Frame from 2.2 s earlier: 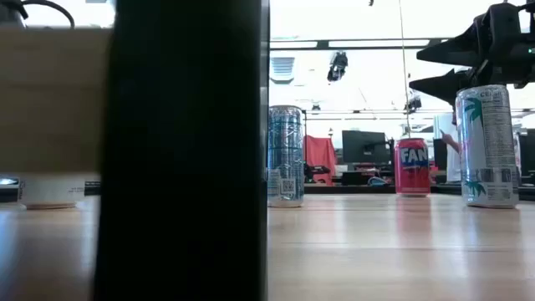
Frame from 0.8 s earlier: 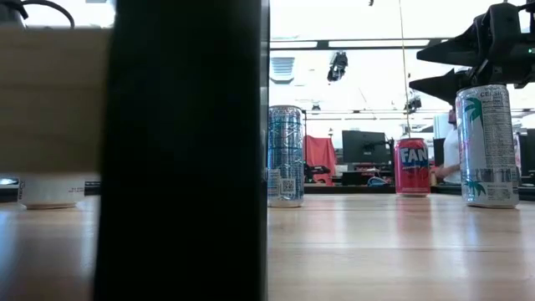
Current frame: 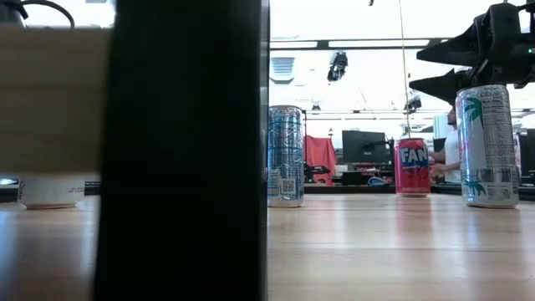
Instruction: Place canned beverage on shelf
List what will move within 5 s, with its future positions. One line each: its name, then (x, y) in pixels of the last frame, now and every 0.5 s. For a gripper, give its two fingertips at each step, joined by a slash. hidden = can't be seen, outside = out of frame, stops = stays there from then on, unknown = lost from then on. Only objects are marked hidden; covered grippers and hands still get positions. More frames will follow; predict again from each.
left gripper: (113, 88)/(109, 57) (113, 88)/(109, 57) (113, 88)/(109, 57) (113, 88)/(109, 57) (114, 90)/(110, 59) (118, 97)/(119, 67) (115, 103)/(134, 83) (100, 105)/(140, 94) (83, 105)/(135, 99) (67, 105)/(131, 103) (54, 108)/(121, 108)

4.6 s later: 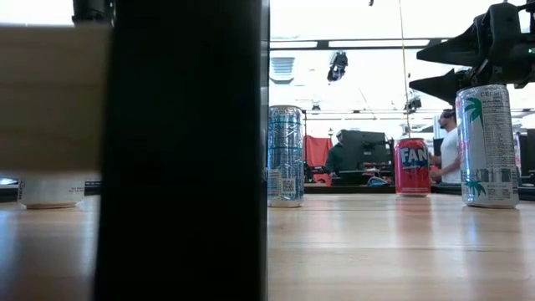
left gripper: (63, 105)/(130, 105) (51, 110)/(117, 110) (38, 115)/(105, 115) (30, 119)/(94, 119) (26, 121)/(85, 121) (26, 121)/(85, 121) (25, 121)/(84, 121) (25, 121)/(84, 121) (25, 121)/(84, 121) (27, 120)/(86, 120) (32, 87)/(91, 87)

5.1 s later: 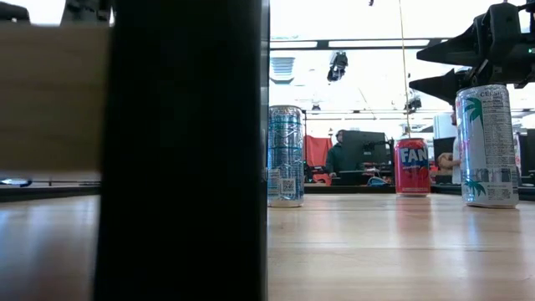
left gripper: (33, 79)/(92, 79) (24, 77)/(79, 77) (14, 74)/(67, 74) (4, 71)/(54, 71) outside outside outside outside outside outside outside

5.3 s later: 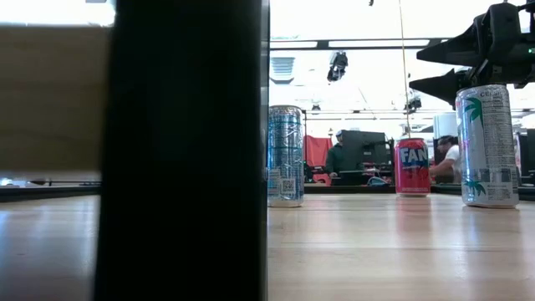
left gripper: outside outside (76, 59)/(127, 59) (103, 83)/(153, 83) (130, 107)/(180, 107) (151, 126)/(200, 126) (161, 137)/(205, 137) (163, 142)/(205, 142) (155, 130)/(199, 130) (139, 89)/(185, 89) (86, 56)/(127, 61)

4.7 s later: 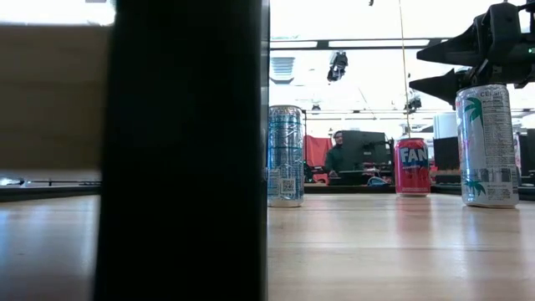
left gripper: (134, 71)/(180, 71) (54, 46)/(92, 54) (17, 13)/(38, 38) outside outside outside outside outside outside outside (40, 21)/(8, 0)

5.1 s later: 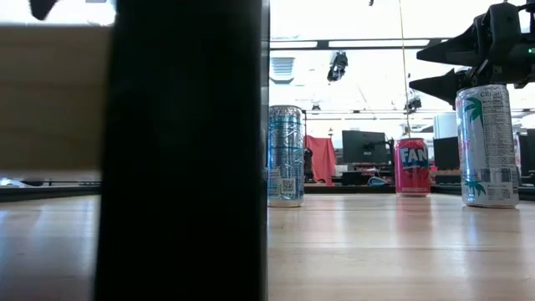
blue and silver patterned can: (285, 156) (285, 156) (285, 156) (285, 156) (285, 156) (285, 156) (285, 156) (288, 155) (263, 152) hidden hidden
left gripper: (40, 21)/(8, 0) (130, 46)/(92, 42) (239, 69)/(190, 66) (289, 82)/(235, 82) (300, 90)/(244, 92) (302, 105)/(247, 107) (301, 125)/(253, 125) (303, 130)/(271, 130) (286, 130)/(249, 128) (238, 113)/(201, 113) (171, 92)/(134, 92)

